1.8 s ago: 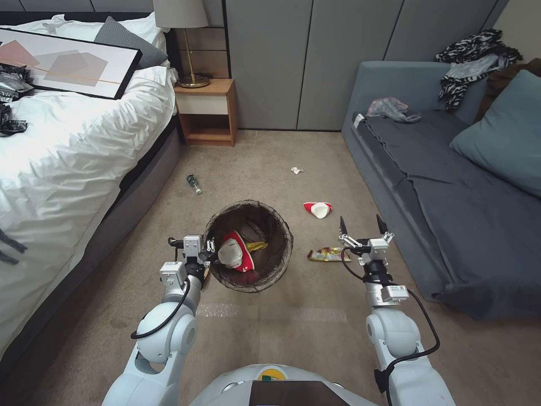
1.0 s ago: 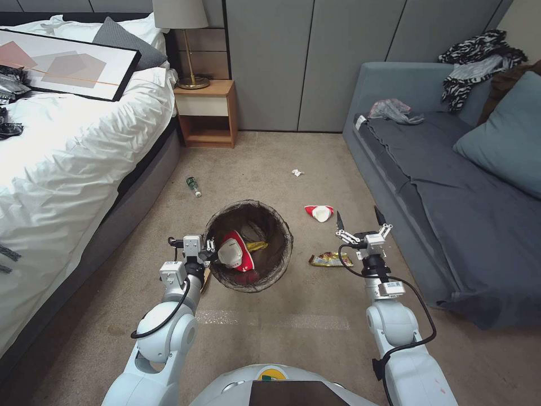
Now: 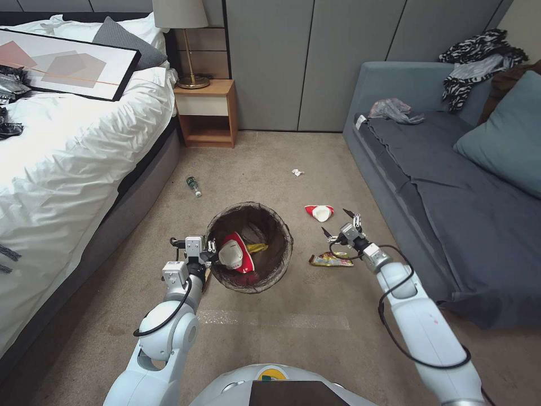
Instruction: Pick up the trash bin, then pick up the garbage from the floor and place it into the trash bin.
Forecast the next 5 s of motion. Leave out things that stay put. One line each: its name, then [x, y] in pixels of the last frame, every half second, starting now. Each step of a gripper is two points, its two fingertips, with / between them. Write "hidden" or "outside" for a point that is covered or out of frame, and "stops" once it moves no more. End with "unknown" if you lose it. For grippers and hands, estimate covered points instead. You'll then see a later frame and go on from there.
robot's right gripper: [359, 202]/[327, 213] [338, 214]/[323, 234] [325, 232]/[318, 252] [325, 240]/[319, 260] [328, 236]/[321, 257] [342, 232]/[334, 252] [330, 231]/[321, 251] [325, 239]/[316, 259] [331, 241]/[320, 260] [320, 246]/[312, 258] [318, 255]/[316, 257]

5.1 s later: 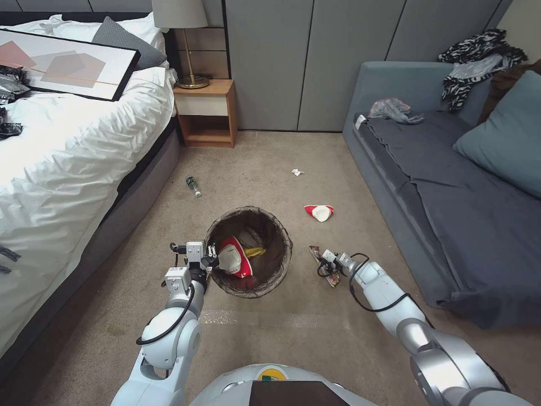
long snack wrapper: [325, 266] [324, 247] [318, 223] [294, 193] [261, 225] [250, 242] [244, 251] [237, 256] [233, 255] stops
robot's left gripper: [214, 234]/[214, 234] [215, 234]/[215, 234] [216, 236]/[216, 236] [222, 241]/[222, 241] [223, 241]/[224, 241] [224, 240]/[224, 240] [223, 239]/[223, 239] [221, 240]/[221, 240] [219, 239]/[219, 239] [215, 237]/[215, 237] [214, 237]/[214, 237]
robot's right gripper: [318, 256]/[318, 256] [320, 252]/[319, 252] [314, 210]/[314, 210] [282, 178]/[282, 179] [242, 222]/[241, 222] [246, 229]/[244, 231] [254, 223]/[240, 240] [269, 206]/[244, 234] [331, 182]/[295, 201] [379, 234]/[341, 234] [372, 243]/[336, 243]

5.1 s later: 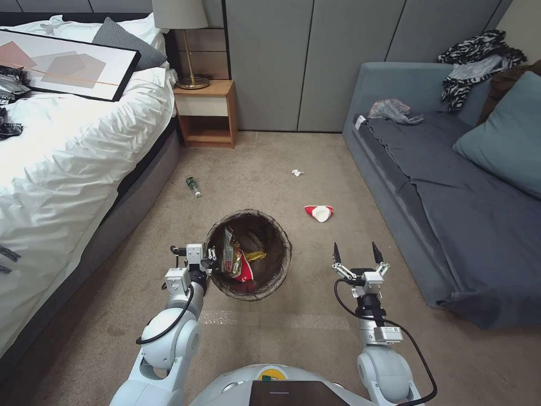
crushed red and white paper cup: [320, 212] [320, 214] [325, 233] [332, 259] [341, 289] [341, 291] [341, 291] [341, 291] [339, 288] [337, 284] [333, 275]
crumpled white tissue: [298, 173] [298, 173] [300, 185] [304, 202] [308, 220] stops
robot's right gripper: [372, 242]/[336, 243] [369, 241]/[334, 242] [367, 240]/[333, 242] [367, 240]/[333, 242] [367, 238]/[332, 241] [357, 235]/[331, 251] [349, 274]/[341, 302] [348, 270]/[341, 296] [342, 269]/[335, 293] [330, 279]/[326, 289] [330, 285]/[328, 290]

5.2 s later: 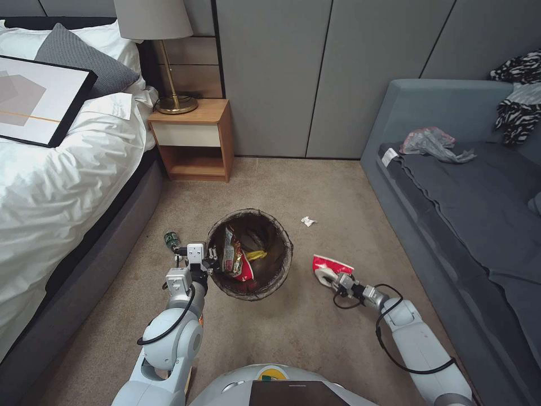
crushed red and white paper cup: [331, 271] [338, 217] [297, 194] [262, 217] [264, 229] [264, 235] [263, 235] [259, 256] [258, 262] stops
robot's right gripper: [328, 282]/[326, 287] [328, 229]/[324, 232] [289, 197]/[283, 201] [263, 208]/[258, 213] [255, 226]/[248, 234] [260, 231]/[241, 253] [259, 229]/[238, 255] [258, 227]/[234, 257] [304, 199]/[273, 220] [364, 212]/[328, 218] [371, 231]/[336, 233]

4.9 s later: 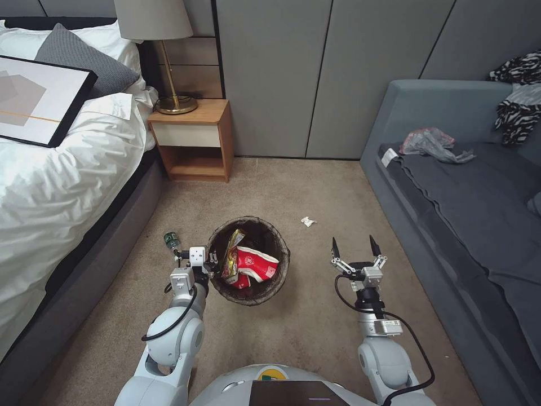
crumpled white tissue: [309, 222] [309, 222] [312, 240] [315, 258] [318, 272] stops
robot's right gripper: [369, 223]/[334, 226] [365, 235]/[331, 238] [362, 234]/[328, 238] [360, 234]/[326, 239] [351, 230]/[318, 237] [337, 246]/[310, 251] [332, 259]/[308, 264] [325, 256]/[303, 261] [327, 263]/[305, 269] [330, 267]/[308, 272] [328, 268]/[308, 273]

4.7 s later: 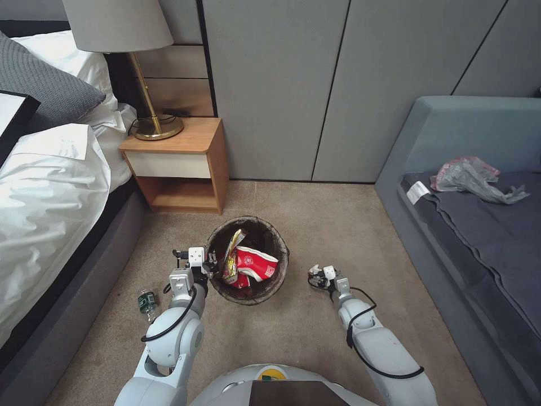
crumpled white tissue: [317, 271] [317, 271] [313, 267] [312, 264] [312, 264] [311, 264] [312, 266] [314, 267] [316, 269] [317, 260] [319, 249]
robot's right gripper: [328, 267]/[308, 272] [328, 268]/[308, 274] [323, 270]/[314, 272] [317, 267]/[317, 267] [317, 264]/[316, 264] [321, 260]/[309, 266] [323, 256]/[304, 266] [318, 259]/[307, 265] [314, 265]/[314, 265] [315, 265]/[314, 265] [315, 259]/[315, 259]

